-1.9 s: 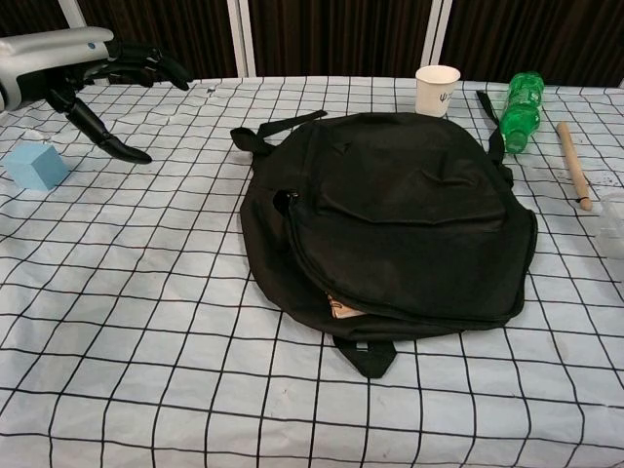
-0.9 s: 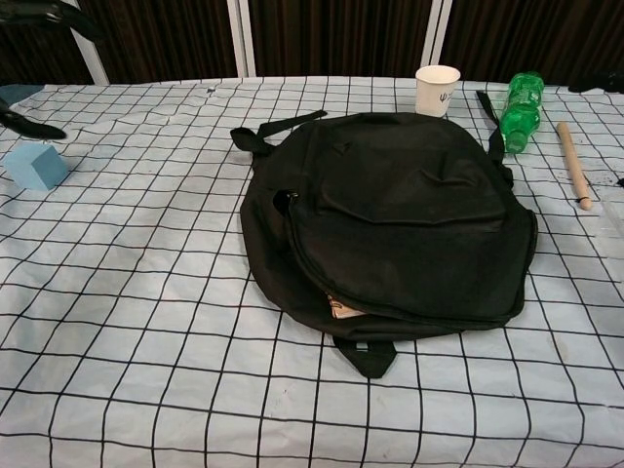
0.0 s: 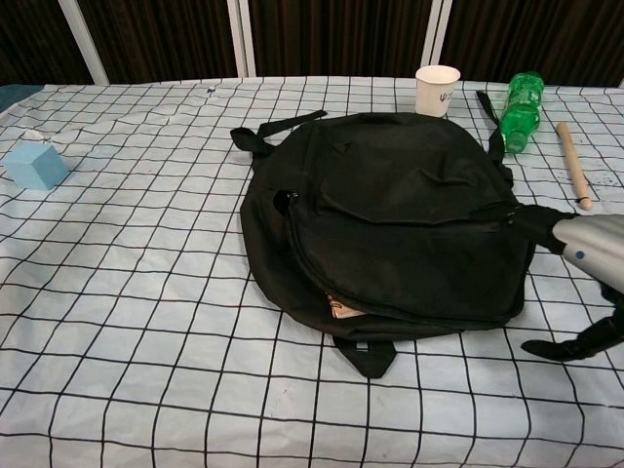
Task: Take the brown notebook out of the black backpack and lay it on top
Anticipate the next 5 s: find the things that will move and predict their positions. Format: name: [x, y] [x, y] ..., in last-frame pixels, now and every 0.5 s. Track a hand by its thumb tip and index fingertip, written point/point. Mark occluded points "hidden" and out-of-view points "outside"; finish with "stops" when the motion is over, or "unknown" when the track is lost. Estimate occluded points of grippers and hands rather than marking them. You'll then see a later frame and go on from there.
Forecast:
black backpack: [387, 227] [387, 227] [387, 227] [386, 227] [386, 227] [385, 227] [384, 226] [389, 219] [391, 214] [391, 216] [391, 220]
left robot hand: outside outside outside outside outside outside outside [15, 121]/[34, 27] [117, 230]/[179, 136] [220, 280]/[297, 200] [273, 294]/[355, 231]
right robot hand: [522, 346]/[470, 214] [481, 331]/[445, 211] [452, 315]/[436, 197] [436, 300]/[426, 198] [429, 296]/[418, 211] [433, 264]/[423, 216] [453, 201]/[441, 189] [480, 154]/[477, 123] [479, 145]/[485, 106] [478, 151]/[483, 113] [480, 159]/[483, 122]

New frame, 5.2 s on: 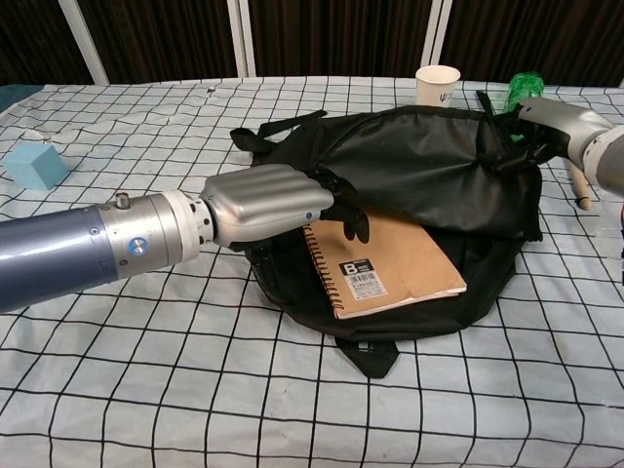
brown spiral notebook: [372, 251] [373, 251] [377, 248] [380, 246] [378, 241] [376, 231] [374, 218] [379, 202] [371, 151] [327, 51] [228, 0]
left robot hand: [283, 295]/[366, 241] [303, 299]/[382, 254] [319, 295]/[388, 253] [330, 288]/[386, 253] [335, 275]/[367, 254] [334, 256]/[351, 241] [330, 237]/[341, 221] [325, 188]/[334, 171] [318, 121]/[327, 93] [292, 12]/[307, 0] outside
right robot hand: [482, 162]/[484, 125] [484, 165]/[485, 127] [485, 164]/[486, 126] [487, 165]/[487, 127] [489, 166]/[489, 127] [491, 162]/[491, 122] [493, 157]/[493, 117] [498, 153]/[499, 115] [508, 159]/[505, 118] [496, 182]/[485, 134] [476, 238]/[450, 178]

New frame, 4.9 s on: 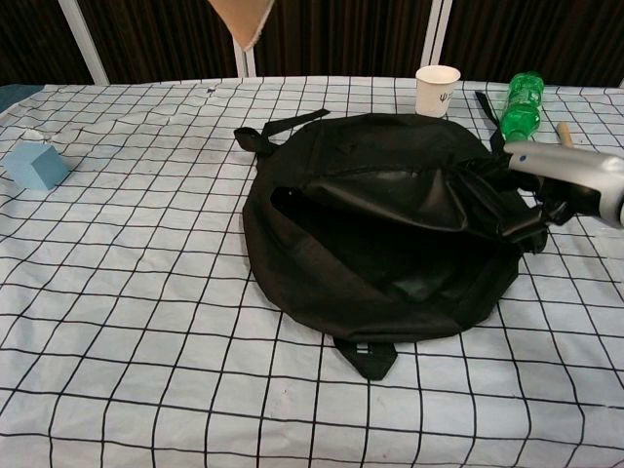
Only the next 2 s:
black backpack: [386, 227] [390, 240] stops
brown spiral notebook: [237, 0] [190, 0] [263, 21] [375, 70] [333, 250]
left robot hand: outside outside outside [334, 42]/[336, 10] [184, 228]/[243, 161]
right robot hand: [478, 216]/[457, 170] [468, 327]/[419, 213] [575, 279]/[507, 175] [596, 125]/[619, 44] [609, 108]/[622, 39]

